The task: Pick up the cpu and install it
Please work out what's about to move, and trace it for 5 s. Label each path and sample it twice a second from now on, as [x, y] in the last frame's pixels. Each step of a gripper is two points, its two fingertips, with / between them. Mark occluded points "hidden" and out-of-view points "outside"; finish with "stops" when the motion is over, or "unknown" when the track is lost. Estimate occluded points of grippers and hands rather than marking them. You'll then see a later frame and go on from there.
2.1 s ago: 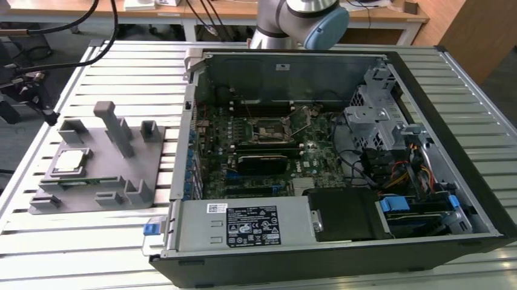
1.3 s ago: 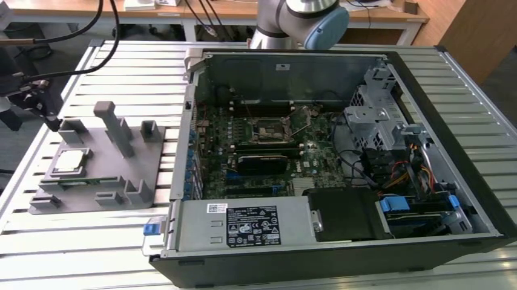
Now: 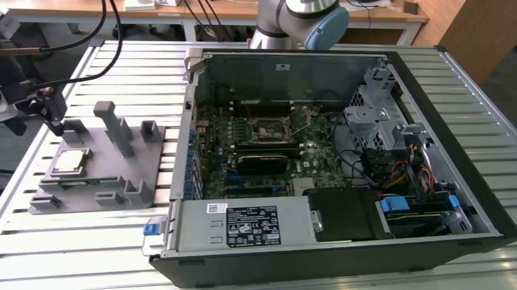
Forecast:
gripper: [59, 138]/[24, 138] [60, 140]/[26, 140] [61, 141]/[27, 142] [62, 143]/[28, 144] [66, 145]/[29, 147] [69, 148]/[32, 149] [70, 149]/[33, 150] [70, 149]/[34, 151] [71, 150]/[35, 152] stops

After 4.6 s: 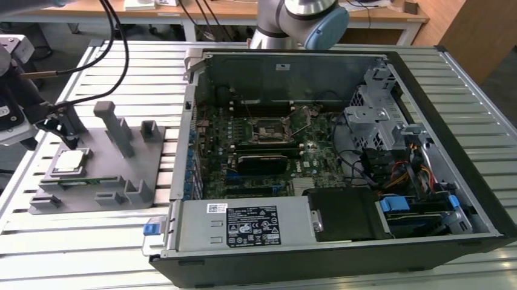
gripper: [72, 152]/[36, 153] [73, 153]/[38, 155] [75, 156]/[40, 157] [77, 158]/[42, 160] [79, 160]/[44, 162] [80, 161]/[45, 163] [81, 162]/[46, 164] [82, 163]/[48, 165] stops

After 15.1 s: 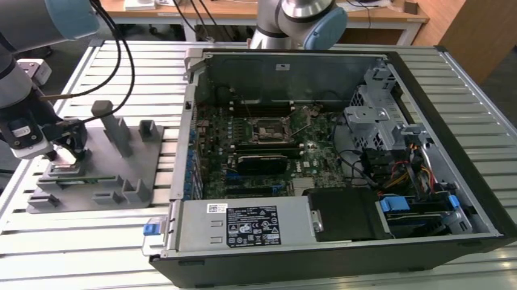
silver square CPU: [65, 156] [63, 154] [62, 152] [61, 152] [60, 151] [59, 149] [57, 148] [56, 146] [55, 145] [53, 143] [52, 142]
gripper: [79, 163]/[55, 164] [77, 161]/[53, 162] [76, 160]/[52, 161] [75, 159]/[51, 160] [75, 158]/[51, 159] [73, 156]/[49, 157] [72, 155]/[48, 156] [71, 154]/[47, 154] [70, 152]/[45, 153] [69, 151]/[44, 151] [68, 149]/[43, 150]

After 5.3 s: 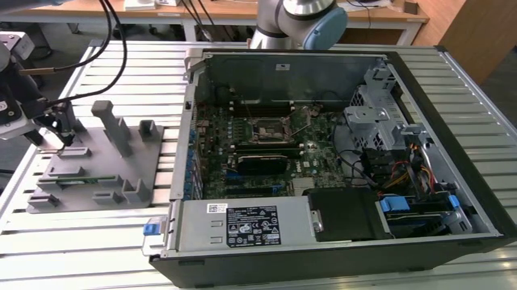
silver square CPU: [51, 141] [50, 139] [49, 138] [48, 137] [47, 136] [46, 135] [44, 133] [43, 132] stops
gripper: [67, 148]/[42, 149] [66, 147]/[40, 147] [65, 146]/[39, 146] [64, 145]/[38, 145] [63, 143]/[37, 144] [62, 141]/[35, 142] [61, 140]/[34, 141] [60, 139]/[33, 140] stops

